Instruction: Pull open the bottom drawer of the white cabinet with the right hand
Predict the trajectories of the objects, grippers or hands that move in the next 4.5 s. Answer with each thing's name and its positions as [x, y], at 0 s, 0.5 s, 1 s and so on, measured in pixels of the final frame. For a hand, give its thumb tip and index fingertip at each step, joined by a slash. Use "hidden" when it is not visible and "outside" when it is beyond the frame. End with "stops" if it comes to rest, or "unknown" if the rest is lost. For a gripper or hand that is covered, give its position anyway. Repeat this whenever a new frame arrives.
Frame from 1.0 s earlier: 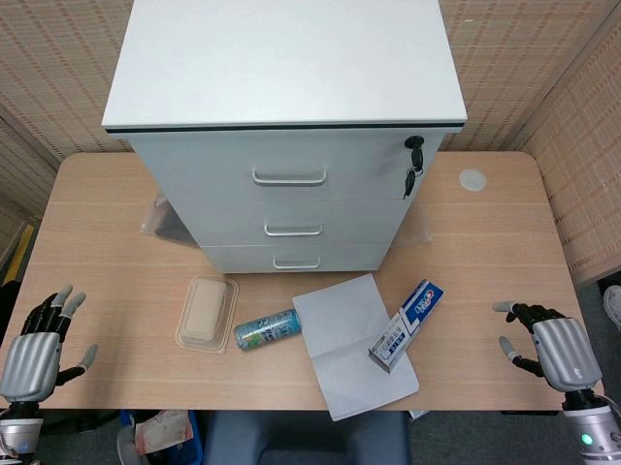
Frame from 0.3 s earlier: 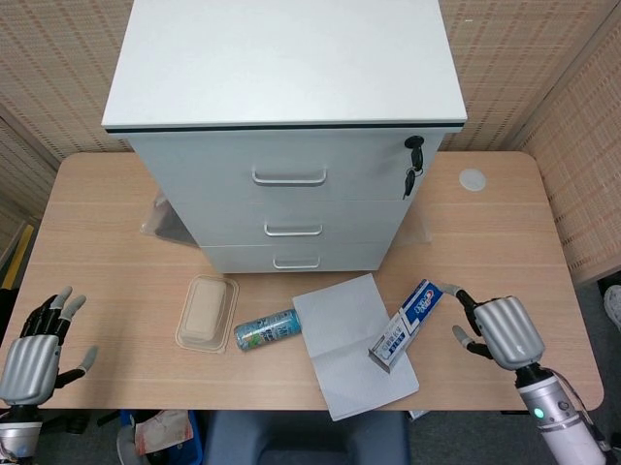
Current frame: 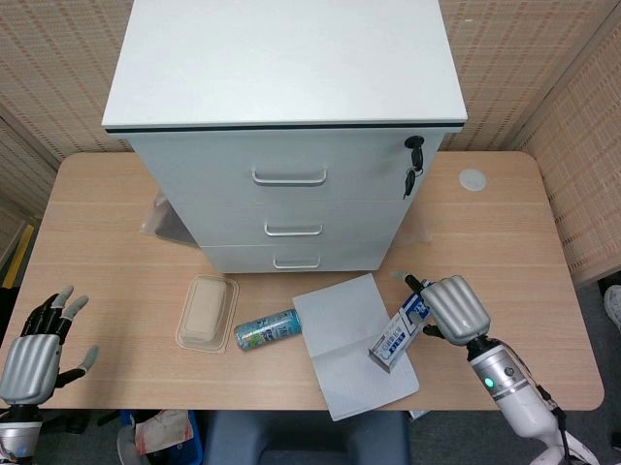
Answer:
white drawer with handle: [296, 258] [296, 258] [296, 258] [296, 260] [296, 268] [296, 279] [296, 286] [296, 295] stops
right robot hand: [410, 315]/[393, 274] [352, 306]/[329, 270] [335, 297]/[312, 264] [333, 302]/[311, 269] [335, 314]/[310, 283] [338, 335]/[311, 305] [341, 351]/[311, 321] [343, 372]/[308, 341] [346, 376]/[310, 346] [458, 326]/[441, 281]

